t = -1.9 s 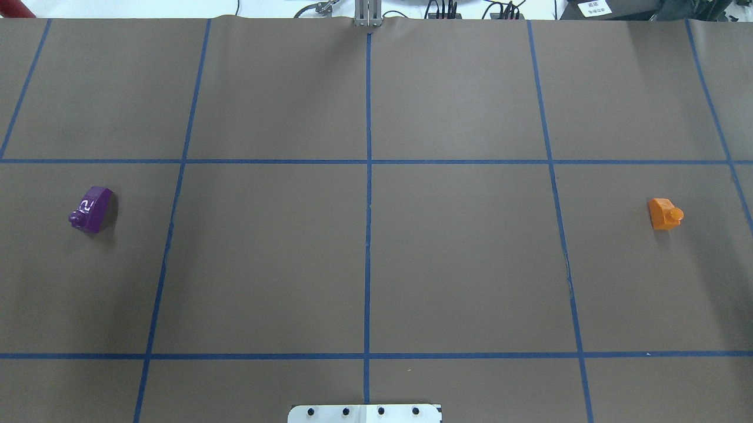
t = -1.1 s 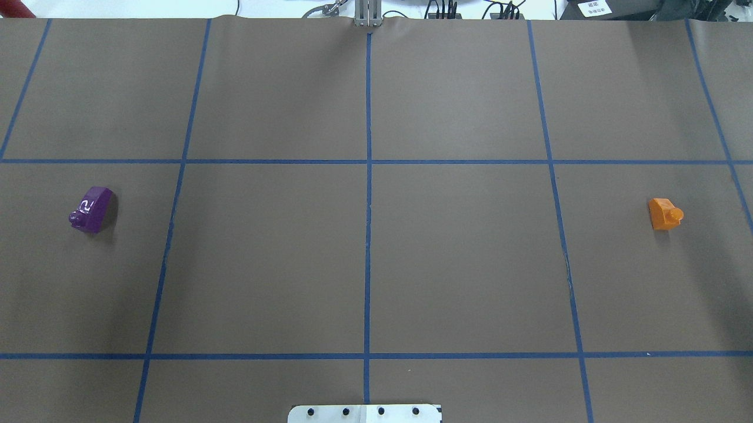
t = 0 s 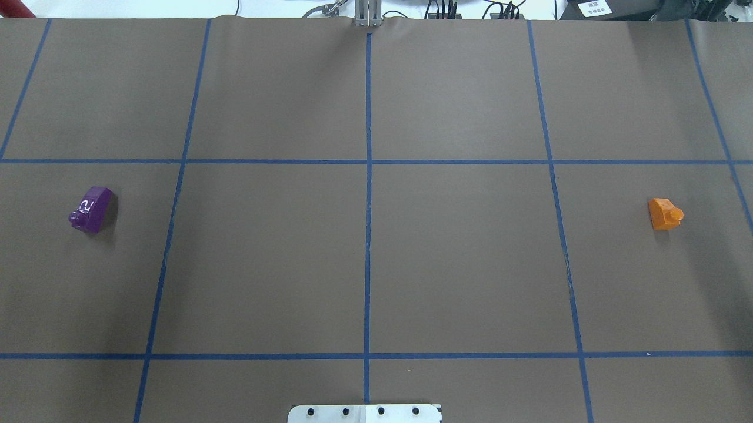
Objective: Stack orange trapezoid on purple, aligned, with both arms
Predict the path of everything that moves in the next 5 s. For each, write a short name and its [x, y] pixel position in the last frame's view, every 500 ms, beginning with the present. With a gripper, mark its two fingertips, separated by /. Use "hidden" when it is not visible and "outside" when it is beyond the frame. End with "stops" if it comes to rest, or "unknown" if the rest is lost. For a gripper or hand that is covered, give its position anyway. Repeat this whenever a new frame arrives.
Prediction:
purple block: [92, 209] [92, 209] [92, 209] [92, 209] [92, 209] [100, 203] [113, 191] [136, 183] [250, 200] [336, 225] [375, 232]
robot's left gripper: outside outside outside [0, 219]/[43, 222] [51, 230]/[92, 236] [70, 230]/[107, 238] [93, 227]/[108, 231] [124, 205]/[139, 207] [244, 223]/[260, 222] [347, 252]/[364, 252] [370, 255]/[387, 255]

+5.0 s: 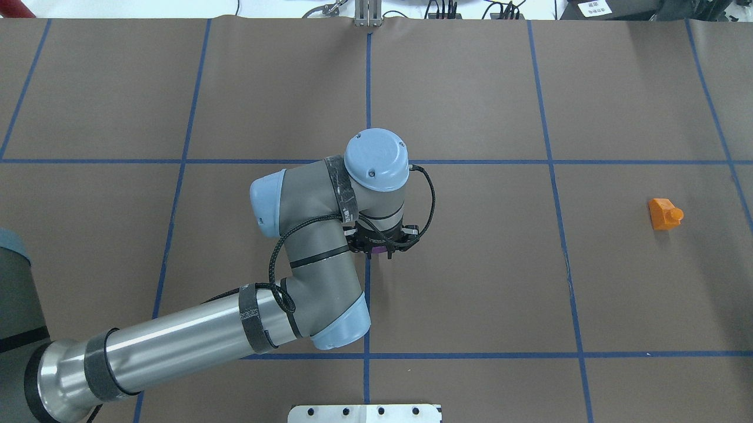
orange trapezoid block: [665, 214] [665, 214] [665, 214] [665, 214] [665, 214] [665, 214] [665, 214] [665, 214] [663, 214] [655, 212] [644, 205]
robot's left gripper: [370, 255]/[387, 255] [367, 255]/[383, 256] [365, 257]/[381, 258] [363, 257]/[379, 258] [359, 253]/[385, 255] [345, 233]/[390, 233] [344, 230]/[389, 230] [344, 230]/[389, 230] [342, 229]/[387, 229] [338, 230]/[384, 230] [322, 229]/[368, 228]
robot's right gripper: outside outside outside outside outside [718, 224]/outside [667, 218]/[709, 217] [646, 215]/[686, 214] [632, 222]/[667, 220] [634, 218]/[655, 217] [638, 211]/[654, 211]

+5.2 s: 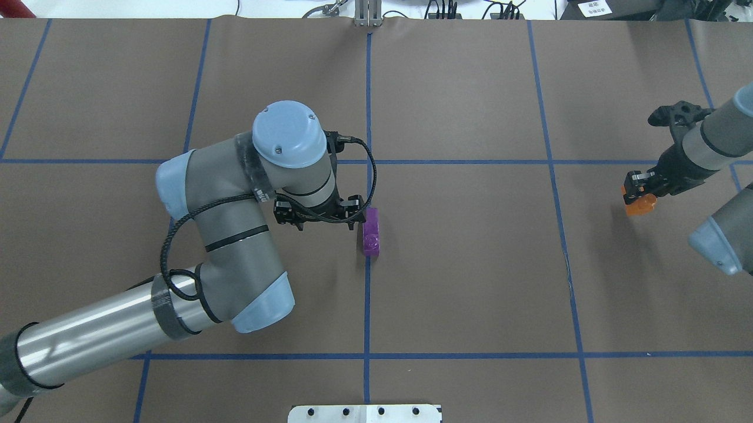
orange trapezoid block: [639, 200] [535, 190] [470, 205] [410, 222] [373, 232] [370, 229] [369, 227] [370, 227] [371, 229] stops
robot's left gripper: [303, 226]/[349, 226] [226, 227]/[272, 232] [187, 231]/[233, 238] [182, 233]/[228, 240] stops
robot's right gripper: [623, 203]/[639, 202] [523, 188]/[540, 188] [414, 213]/[432, 212] [368, 232]/[386, 231] [360, 234]/[378, 234] [357, 231]/[374, 231] [358, 230]/[375, 229] [359, 229]/[376, 228] [360, 230]/[377, 229] [361, 235]/[378, 233] [360, 239]/[377, 237]

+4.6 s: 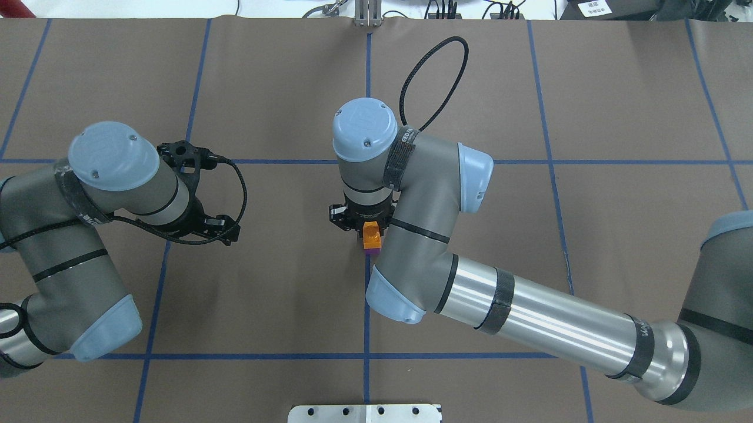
robot's left gripper: [181, 235]/[228, 241] [182, 234]/[228, 241] [182, 234]/[229, 241] [183, 234]/[230, 240] [183, 234]/[229, 240] [183, 234]/[230, 241] [184, 233]/[231, 239] [152, 216]/[199, 225] [57, 188]/[103, 203] outside outside
robot's right gripper: [361, 235]/[378, 234] [360, 239]/[377, 237] [359, 242]/[376, 240] [359, 240]/[376, 239] [359, 240]/[377, 238] [357, 240]/[383, 238] [371, 222]/[418, 221] [497, 204]/[545, 204] [640, 193]/[686, 186] outside outside

